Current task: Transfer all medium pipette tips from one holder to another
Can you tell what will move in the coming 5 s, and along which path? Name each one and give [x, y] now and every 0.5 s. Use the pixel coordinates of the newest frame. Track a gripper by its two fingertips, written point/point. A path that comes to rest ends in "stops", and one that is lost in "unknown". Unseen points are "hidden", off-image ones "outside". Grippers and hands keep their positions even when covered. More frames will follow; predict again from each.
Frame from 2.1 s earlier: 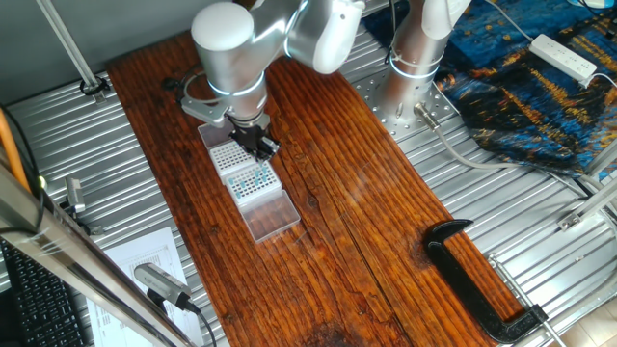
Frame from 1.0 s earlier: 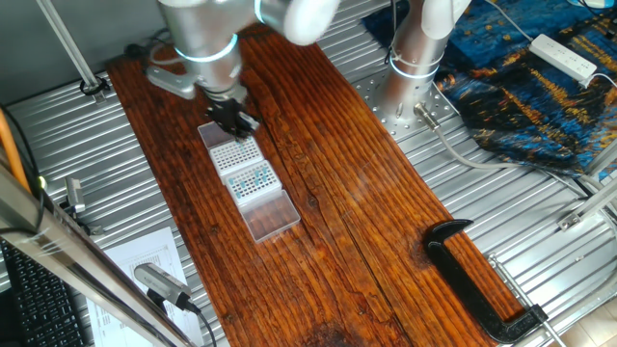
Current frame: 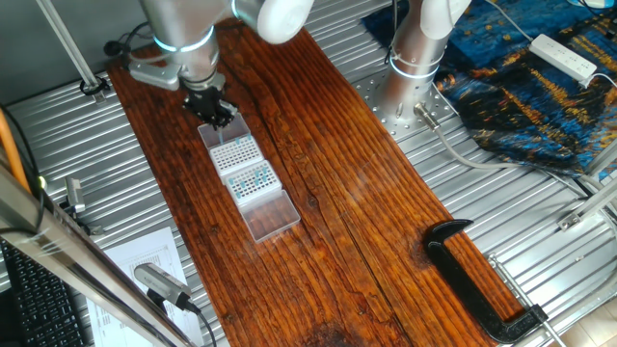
gripper: [217, 129]/[216, 129] [217, 132]/[215, 132] [217, 133]/[215, 133] [218, 134]/[216, 133] [225, 130]/[223, 130] [224, 131]/[223, 130] [225, 130]/[223, 129] [226, 130]/[224, 130] [226, 130]/[224, 130] [228, 132]/[220, 130] [231, 151]/[224, 148]

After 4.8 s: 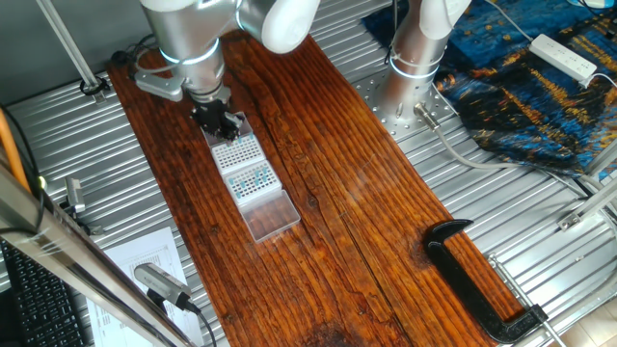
blue pipette tip: [232, 182] [232, 182] [232, 182] [232, 182] [232, 182] [232, 182] [232, 182] [232, 182] [232, 181] [228, 174] [219, 161]
gripper: [227, 140]/[220, 138] [235, 162]/[228, 159] [225, 172]/[224, 171] [228, 175]/[221, 173] [228, 178]/[221, 175] [231, 180]/[224, 177] [232, 181]/[225, 178] [233, 182]/[226, 179] [231, 181]/[229, 180] [228, 173]/[226, 172] [221, 157]/[219, 156]

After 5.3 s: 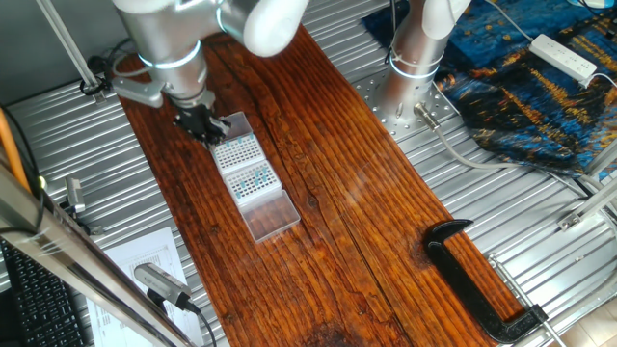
gripper: [210, 145]/[208, 145] [206, 136]/[204, 135] [210, 135]/[208, 135] [212, 135]/[210, 135] [212, 138]/[210, 137] [215, 138]/[209, 136] [216, 138]/[208, 136] [222, 149]/[214, 146] [240, 164]/[233, 161] [249, 171]/[243, 167] [250, 175]/[244, 171]

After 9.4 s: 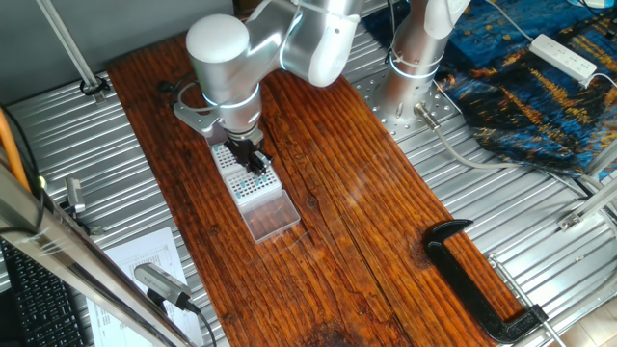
blue pipette tip: [257, 175] [257, 174] [257, 173] [254, 169] [247, 161] [237, 145] [235, 135] [237, 134] [239, 136] stops
gripper: [256, 176]/[250, 172] [255, 174]/[254, 173] [254, 171]/[253, 170] [251, 166]/[250, 165] [244, 157]/[242, 156] [232, 137]/[230, 137] [229, 125]/[228, 124] [233, 130]/[231, 129] [237, 132]/[235, 132] stops

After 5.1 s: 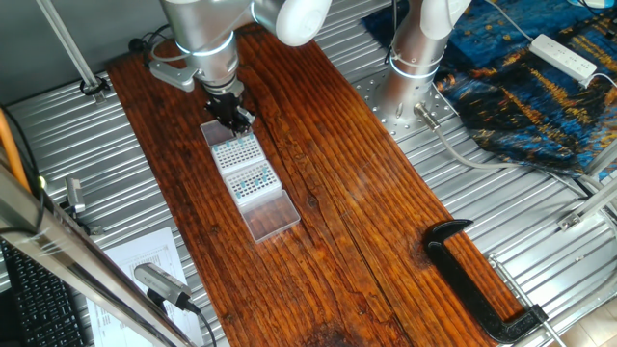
gripper: [237, 135]/[236, 134] [237, 135]/[236, 134] [237, 135]/[236, 134] [237, 136]/[236, 135] [238, 137]/[236, 136] [240, 138]/[233, 135] [241, 145]/[234, 142] [244, 159]/[238, 155] [248, 161]/[241, 157] stops

